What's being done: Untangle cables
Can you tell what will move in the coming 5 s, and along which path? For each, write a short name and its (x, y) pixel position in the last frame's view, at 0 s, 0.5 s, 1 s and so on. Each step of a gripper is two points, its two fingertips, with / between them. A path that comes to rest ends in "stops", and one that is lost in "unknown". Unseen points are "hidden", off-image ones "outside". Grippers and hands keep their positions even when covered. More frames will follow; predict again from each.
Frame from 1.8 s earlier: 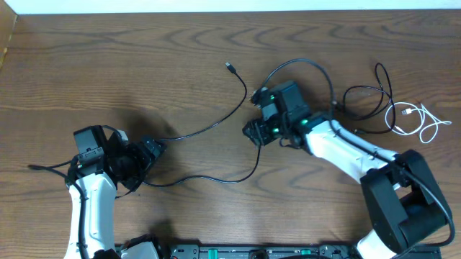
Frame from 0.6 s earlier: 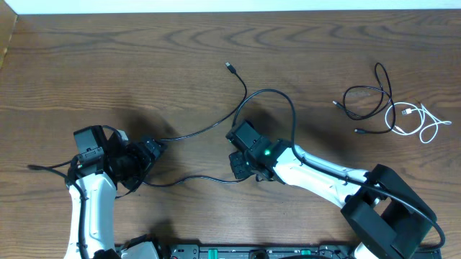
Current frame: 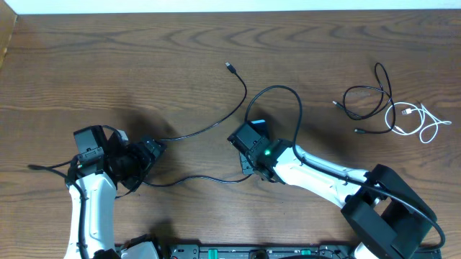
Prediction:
long black USB cable: (209, 140) (210, 138) (210, 136) (210, 132) (210, 129) (210, 128) (210, 128) (210, 128) (210, 128) (210, 130) (211, 141)
robot's right gripper: (250, 158)/(260, 156) (256, 155)/(258, 155) (260, 137)/(260, 137) (256, 113)/(256, 113) (262, 102)/(262, 102) (257, 98)/(266, 98) (249, 94)/(259, 93) (221, 116)/(221, 116) (208, 110)/(208, 110) (193, 127)/(193, 127) (192, 149)/(192, 149)

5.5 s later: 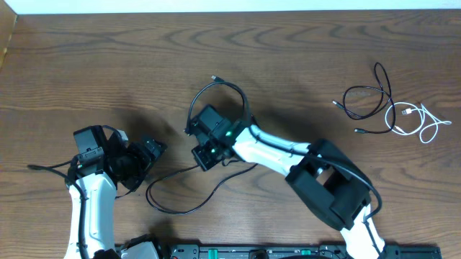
long black USB cable: (212, 156) (212, 156) (212, 156) (212, 156) (212, 156) (212, 156) (213, 157) (217, 162) (227, 170) (238, 178) (239, 179)
robot's left gripper: (147, 170)/(165, 146) (147, 169)/(165, 145) (148, 176)/(171, 155) (154, 152)/(188, 145) (197, 152)/(220, 162) (201, 157)/(225, 174) (212, 161)/(233, 180) (216, 166)/(234, 183) (224, 176)/(237, 189) (239, 181)/(252, 199) (242, 181)/(254, 200)
robot's right gripper: (198, 160)/(199, 159) (244, 130)/(252, 128) (306, 116)/(326, 118) (308, 115)/(329, 117) (308, 116)/(331, 118) (308, 116)/(331, 118) (307, 116)/(331, 118) (307, 116)/(332, 118) (307, 116)/(332, 118) (310, 121)/(323, 122) (299, 166)/(299, 166)

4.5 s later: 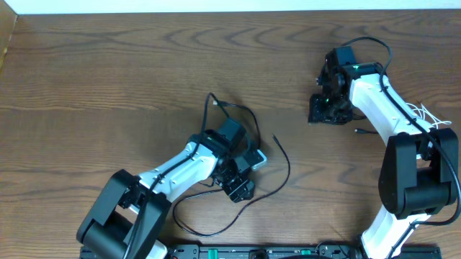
long black USB cable: (238, 178) (239, 179) (240, 180) (236, 173) (234, 169) (233, 170) (233, 171) (233, 171) (233, 171) (234, 171) (233, 166)
robot's left gripper: (239, 181)/(252, 199) (242, 181)/(254, 200) (242, 181)/(255, 200) (242, 181)/(255, 200) (243, 181)/(254, 196) (243, 176)/(254, 187) (238, 165)/(249, 173) (237, 164)/(252, 175) (243, 168)/(256, 180) (246, 170)/(252, 175) (247, 170)/(249, 173)
robot's right gripper: (310, 121)/(323, 122) (299, 166)/(299, 166) (290, 196)/(290, 196) (265, 175)/(265, 175) (264, 166)/(264, 166) (262, 151)/(262, 151) (262, 144)/(264, 145) (263, 140)/(268, 143) (269, 132)/(273, 135) (283, 126)/(287, 129) (282, 125)/(288, 130)

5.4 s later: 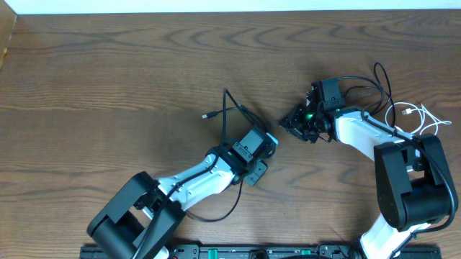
long black USB cable: (235, 159) (235, 149) (232, 141) (235, 137) (234, 137) (232, 138) (229, 138) (225, 138) (223, 139) (223, 140) (229, 141)
robot's left gripper: (255, 163)/(256, 164) (254, 148)/(255, 148) (252, 140)/(254, 140) (256, 122)/(257, 123) (254, 126)/(255, 126) (253, 125)/(255, 126) (248, 124)/(250, 125) (243, 123)/(245, 124) (235, 123)/(238, 123) (232, 124)/(235, 124) (230, 130)/(234, 130)
robot's right gripper: (281, 124)/(288, 130) (281, 124)/(288, 130) (281, 125)/(287, 130) (275, 121)/(283, 127) (267, 119)/(281, 128) (265, 119)/(281, 127) (256, 123)/(271, 129) (247, 129)/(258, 134) (247, 132)/(257, 135) (245, 133)/(256, 138) (243, 131)/(257, 138)

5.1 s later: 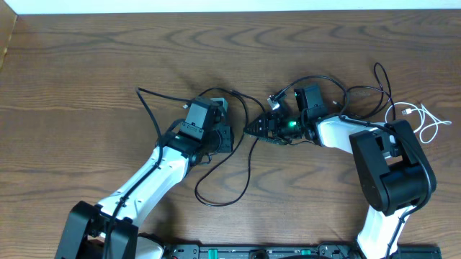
robot's left gripper: (228, 134)/(233, 135) (204, 147)/(210, 146) (189, 146)/(198, 145) (176, 144)/(188, 143) (175, 145)/(188, 144) (174, 148)/(187, 147) stops
robot's right gripper: (245, 130)/(257, 137) (235, 132)/(247, 135) (231, 130)/(245, 132) (235, 127)/(245, 129) (234, 125)/(247, 126) (233, 124)/(248, 126) (247, 125)/(259, 127) (244, 125)/(256, 126) (239, 128)/(251, 127) stops

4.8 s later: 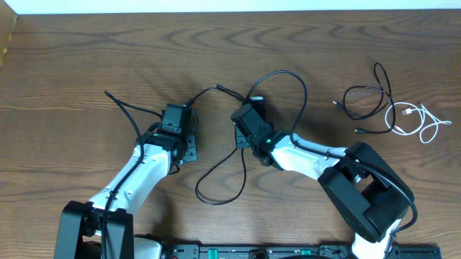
long black USB cable: (225, 140) (225, 140) (225, 140) (225, 140) (225, 139) (225, 138) (236, 140) (250, 144) (280, 136) (310, 128) (328, 123)
robot's right gripper: (243, 128)/(250, 127) (223, 131)/(252, 130) (237, 139)/(249, 141) (244, 138)/(247, 139) (242, 131)/(250, 133) (248, 127)/(251, 128) (251, 129)/(251, 129) (258, 112)/(258, 112) (289, 84)/(289, 84) (346, 77)/(346, 77) (382, 91)/(390, 92)

